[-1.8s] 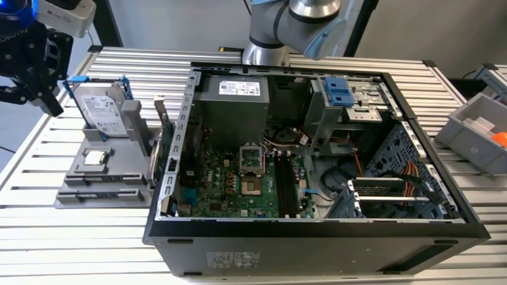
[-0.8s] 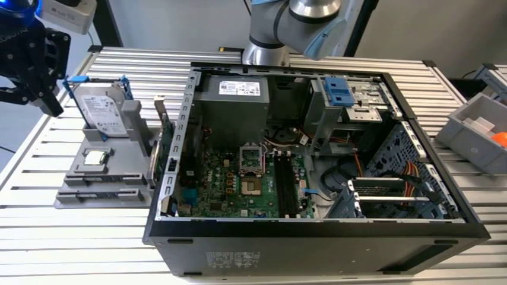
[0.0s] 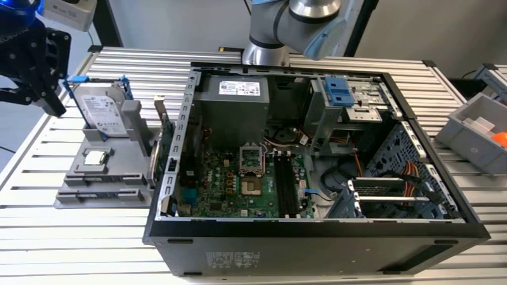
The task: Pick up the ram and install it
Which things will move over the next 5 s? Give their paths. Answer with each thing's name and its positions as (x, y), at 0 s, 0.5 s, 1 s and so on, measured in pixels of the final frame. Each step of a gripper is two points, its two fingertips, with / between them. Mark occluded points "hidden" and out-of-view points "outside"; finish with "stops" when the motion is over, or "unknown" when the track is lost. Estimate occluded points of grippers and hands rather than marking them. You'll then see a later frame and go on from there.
gripper: (57, 112)/(57, 112) (59, 112)/(59, 112) (62, 112)/(62, 112) (64, 112)/(64, 112) (64, 112)/(64, 112) (64, 112)/(64, 112) (63, 112)/(63, 112) (63, 112)/(63, 112) (61, 111)/(61, 111) (61, 111)/(61, 111) (69, 84)/(41, 129)

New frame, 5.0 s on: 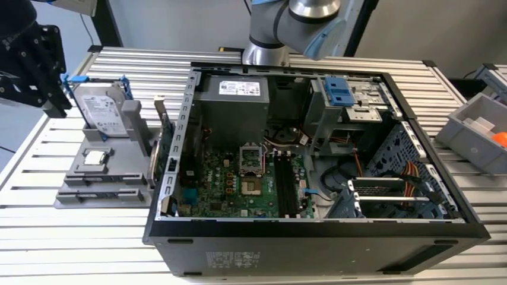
gripper: (69, 84)/(41, 129) (69, 84)/(41, 129) (69, 84)/(41, 129) (69, 84)/(42, 129) (69, 84)/(46, 129) (69, 84)/(47, 129) (69, 84)/(47, 129) (68, 84)/(48, 129) stops

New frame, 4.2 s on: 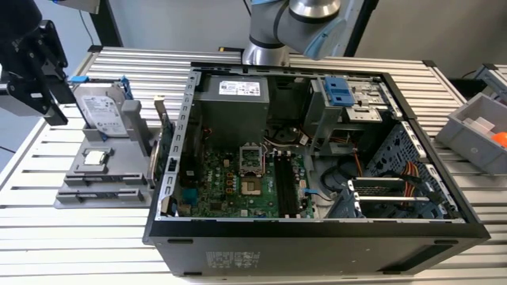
gripper: (67, 85)/(50, 130) (67, 86)/(51, 130) (67, 86)/(52, 130) (67, 86)/(52, 131) (68, 88)/(53, 132) (69, 90)/(55, 134) (70, 92)/(56, 137) (71, 94)/(57, 138) stops

